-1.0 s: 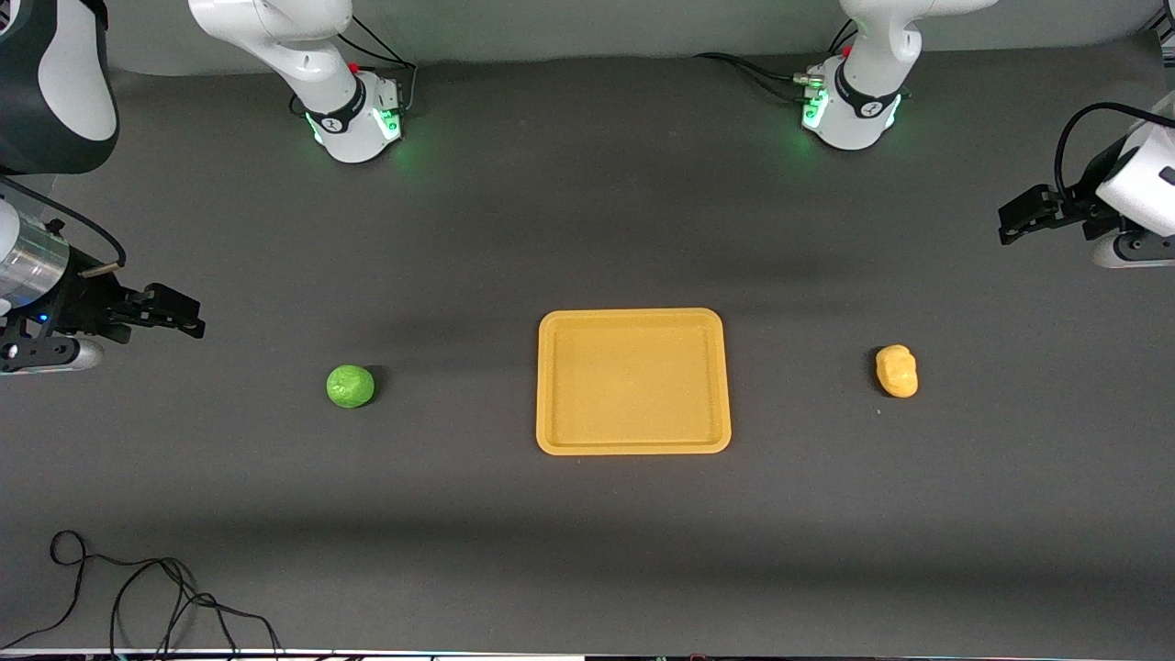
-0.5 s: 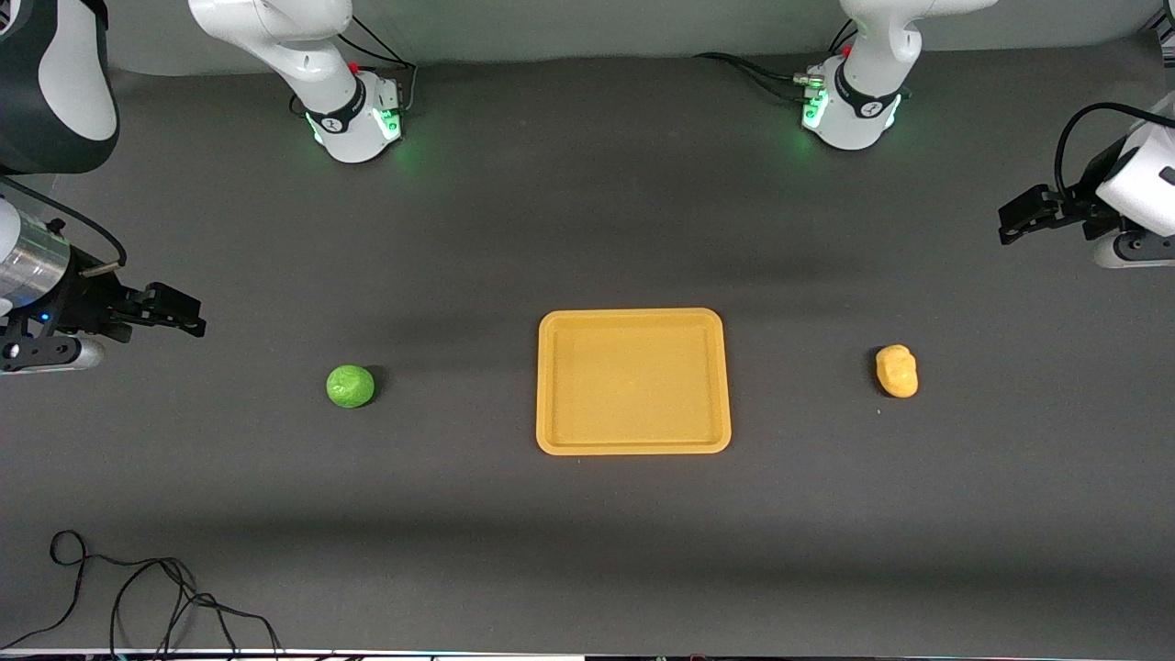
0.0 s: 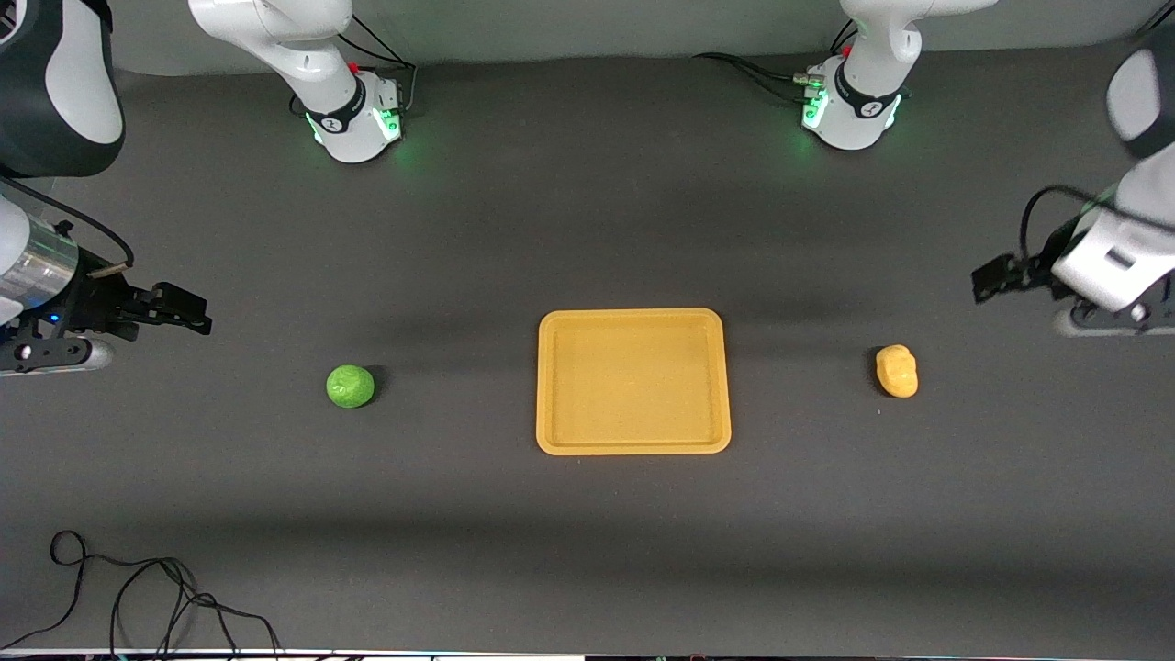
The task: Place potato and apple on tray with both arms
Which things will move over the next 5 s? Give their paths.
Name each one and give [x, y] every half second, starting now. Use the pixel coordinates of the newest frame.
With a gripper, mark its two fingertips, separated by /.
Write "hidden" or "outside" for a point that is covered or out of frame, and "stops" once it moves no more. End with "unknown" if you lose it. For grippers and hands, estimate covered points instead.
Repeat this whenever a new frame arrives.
green apple: [351, 386] [351, 386] [351, 386] [351, 386] [351, 386] [350, 385] [340, 379] [330, 374] [379, 375] [515, 391] [591, 395]
yellow potato: [896, 371] [896, 371] [896, 371] [893, 361] [890, 349] [887, 338] hidden hidden hidden hidden [698, 371]
robot's left gripper: [981, 294]/[1052, 291] [913, 350]/[970, 348] [883, 364]/[934, 362] [869, 374]/[917, 373] [878, 379]/[911, 378] [855, 346]/[894, 339] [709, 358]/[744, 351] [679, 375]/[711, 369] [682, 378]/[715, 371] [680, 381]/[728, 371] [809, 383]/[870, 377]
robot's right gripper: [139, 334]/[206, 329] [217, 371]/[273, 367] [288, 376]/[340, 370] [341, 395]/[391, 390] [326, 397]/[376, 392] [322, 392]/[372, 388] [331, 393]/[366, 390] [309, 384]/[346, 381] [350, 380]/[391, 377] [525, 395]/[563, 399] [577, 391]/[612, 397]

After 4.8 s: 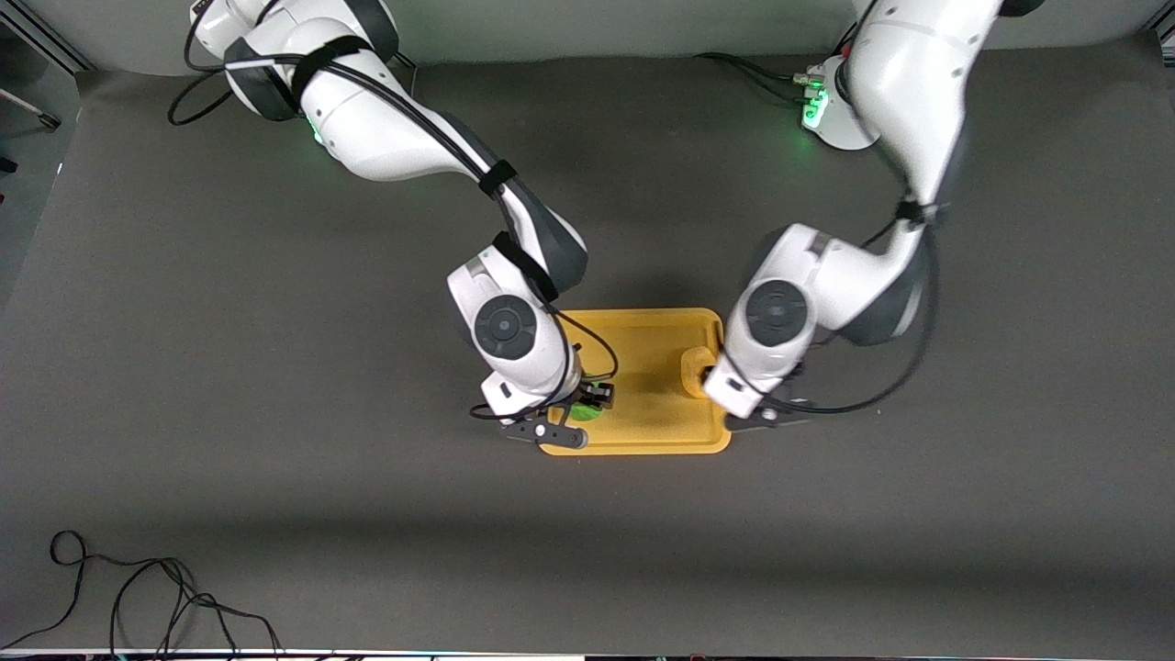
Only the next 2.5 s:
green apple: [586, 398] [596, 391] [607, 383] stops
robot's left gripper: [726, 388]/[780, 379] [891, 346]/[960, 343] [966, 306]/[1044, 301] [999, 300]/[1079, 295] [1003, 291]/[1083, 287] [1000, 286]/[1080, 282]
robot's right gripper: [564, 399]/[600, 404] [588, 380]/[623, 386] [576, 374]/[625, 382] [458, 386]/[516, 391] [263, 377]/[331, 376] [188, 364]/[260, 359]

